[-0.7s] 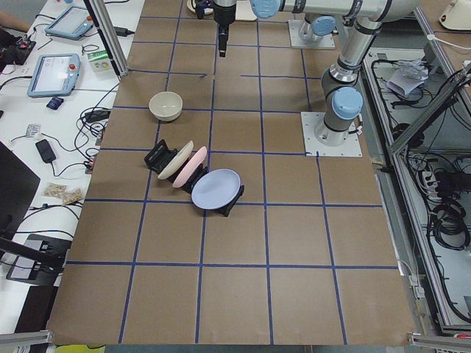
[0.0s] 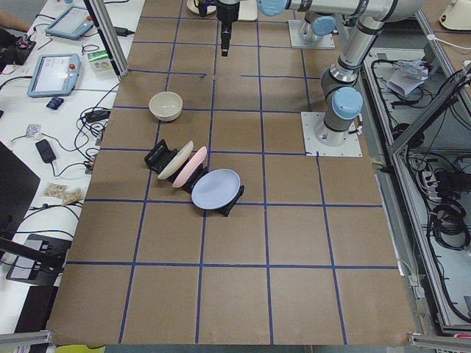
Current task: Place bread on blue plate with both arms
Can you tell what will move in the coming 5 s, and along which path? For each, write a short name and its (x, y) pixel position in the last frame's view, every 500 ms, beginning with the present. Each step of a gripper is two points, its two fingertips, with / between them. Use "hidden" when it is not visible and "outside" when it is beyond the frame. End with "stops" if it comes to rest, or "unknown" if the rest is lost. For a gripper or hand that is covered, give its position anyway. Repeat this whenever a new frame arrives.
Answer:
blue plate: (216, 189) (216, 189) (216, 189) (216, 189) (216, 189) (216, 189) (217, 189) (220, 183) (229, 164) (228, 133) (221, 95)
left gripper: (224, 56)/(224, 53) (225, 105)/(227, 101) (226, 155)/(229, 150) (225, 195)/(229, 189) (221, 204)/(224, 199) (219, 207)/(222, 203) (219, 207)/(221, 203) (222, 200)/(224, 197) (231, 180)/(232, 177) (230, 147)/(232, 145) (224, 108)/(226, 105)

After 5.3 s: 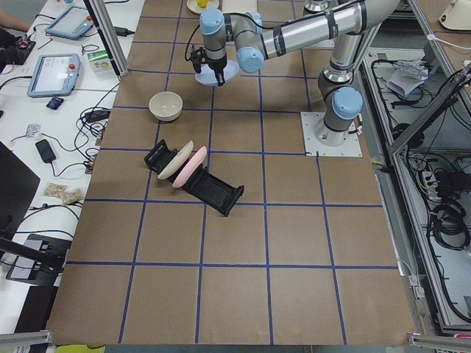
yellow ridged bread: hidden (223, 6) (223, 18) (224, 37) (224, 56) (224, 66) (224, 70) stops
left gripper: (221, 85)/(222, 82) (224, 82)/(225, 79) (223, 81)/(224, 78) (219, 83)/(220, 79) (216, 84)/(216, 79) (218, 73)/(218, 68) (219, 65)/(219, 61) (220, 60)/(220, 56) (220, 56)/(220, 52) stops
right gripper: outside (219, 8)/(219, 4) (219, 20)/(219, 16) (220, 40)/(220, 35) (220, 58)/(220, 54) (220, 67)/(220, 62) (220, 63)/(220, 59) (219, 55)/(219, 51) (220, 49)/(220, 45) stops

